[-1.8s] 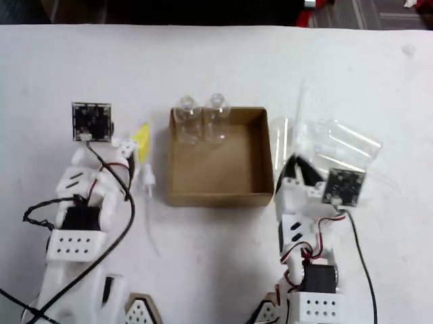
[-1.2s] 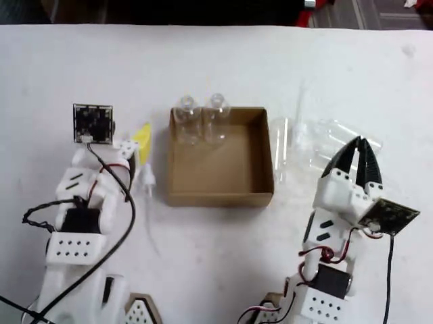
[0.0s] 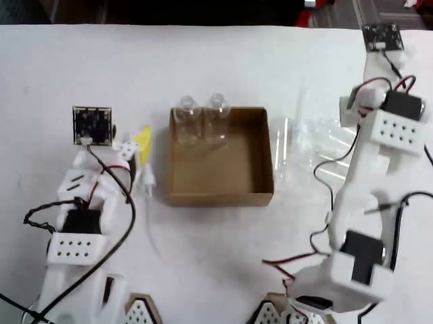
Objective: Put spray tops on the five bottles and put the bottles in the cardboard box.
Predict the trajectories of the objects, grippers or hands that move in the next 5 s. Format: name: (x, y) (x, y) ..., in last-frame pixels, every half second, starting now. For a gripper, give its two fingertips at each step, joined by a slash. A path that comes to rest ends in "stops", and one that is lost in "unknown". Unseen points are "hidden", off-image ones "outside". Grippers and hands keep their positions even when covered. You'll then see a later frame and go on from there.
clear plastic bottle: (348, 140) (348, 140) (348, 142) (350, 142) (349, 142) (348, 142) (350, 145) (351, 147) (353, 148) (355, 143) (356, 140)
right gripper: (357, 111)/(379, 113) (318, 135)/(340, 119) (321, 138)/(340, 122) (326, 142)/(342, 126) (334, 137)/(352, 122) (342, 132)/(362, 118) (336, 136)/(354, 122) (331, 140)/(346, 127) (327, 142)/(339, 131) (333, 136)/(344, 125) (350, 110)/(363, 103)

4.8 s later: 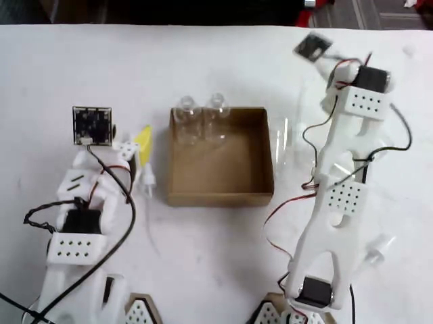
clear plastic bottle: (356, 140) hidden hidden (262, 107) (248, 108) (244, 109) (249, 113) (252, 116) (252, 118) stops
right gripper: (336, 132)/(347, 122) (372, 78)/(387, 76) (296, 72)/(317, 72) (251, 77)/(267, 75) (236, 82)/(251, 80) (233, 83)/(248, 81) (241, 87)/(255, 85) (245, 89)/(260, 87) (245, 91)/(265, 87) (245, 93)/(270, 88) (253, 89)/(281, 85)

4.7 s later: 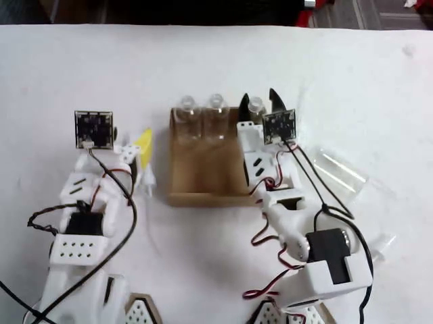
clear plastic bottle: (338, 171) (338, 171) (338, 171) hidden (338, 171) (338, 171) (338, 171) (339, 171) (339, 171) (344, 172) (350, 172)
right gripper: (246, 93)/(271, 88) (258, 87)/(288, 84) (276, 88)/(309, 88) (315, 118)/(346, 120) (318, 159)/(344, 154) (319, 165)/(341, 149) (316, 166)/(334, 148) (317, 166)/(333, 149) (319, 167)/(332, 150) (324, 167)/(335, 152) (330, 167)/(338, 154)

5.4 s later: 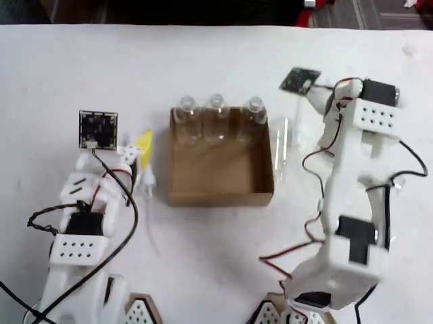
clear plastic bottle: (373, 169) hidden hidden (202, 159) (198, 163) (191, 169) (185, 172) stops
left gripper: (115, 128)/(150, 129) (115, 128)/(150, 129) (115, 128)/(150, 129) (108, 127)/(144, 128) (105, 126)/(140, 125) stops
right gripper: (345, 162)/(354, 149) (318, 150)/(329, 139) (239, 140)/(252, 132) (195, 135)/(205, 130) (180, 140)/(187, 135) (174, 150)/(181, 144) (172, 148)/(182, 143) (202, 122)/(223, 114) (232, 95)/(263, 86) (261, 113)/(292, 108) (289, 143)/(318, 143)

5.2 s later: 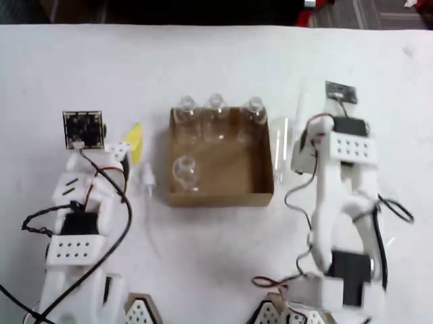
brown cardboard box: (221, 157) (221, 157) (220, 157) (216, 156) (211, 155) stops
clear plastic bottle: (252, 121) (252, 121) (252, 121) (249, 120) (244, 119) stops
clear plastic bottle: (185, 173) (185, 173) (185, 173) (181, 171) (176, 169) stops
clear plastic bottle: (280, 150) (280, 150) (280, 150) (280, 150) (282, 150) (296, 151) (332, 153) hidden hidden (359, 184) (358, 182)
clear plastic bottle: (188, 121) (188, 121) (187, 121) (184, 119) (180, 118) stops
clear plastic bottle: (216, 119) (216, 119) (216, 119) (212, 118) (208, 117) stops
white spray top with tube: (298, 125) hidden hidden hidden hidden hidden (308, 128) stops
white spray top with tube: hidden hidden (344, 162) (344, 162) (344, 162) (344, 162) hidden (344, 162) (344, 162) (353, 128) (357, 101)
right gripper: (301, 155)/(328, 157) (286, 156)/(312, 156) (276, 157)/(301, 155) (271, 157)/(297, 155) (270, 157)/(295, 156) (286, 156)/(307, 157) (321, 154)/(341, 158) (369, 172)/(387, 182) (359, 186)/(376, 196) (361, 187)/(381, 200) (377, 201)/(396, 216)

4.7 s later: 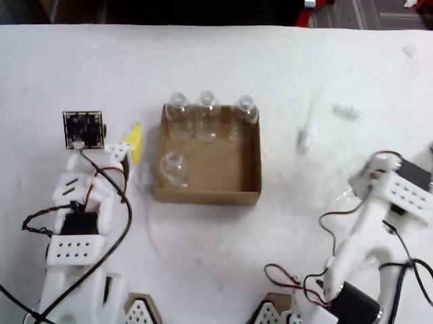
white spray top with tube: (357, 115) (357, 91) (357, 91) (357, 91) (357, 91) (357, 91) (357, 91) (357, 91) hidden hidden hidden
right gripper: (362, 188)/(383, 201) (387, 209)/(405, 226) (395, 207)/(412, 225) (396, 202)/(412, 221) (388, 205)/(405, 223) (375, 219)/(392, 235) (374, 227)/(390, 242) (373, 234)/(385, 246) (365, 209)/(376, 218) (354, 164)/(364, 170) (343, 119)/(352, 122)

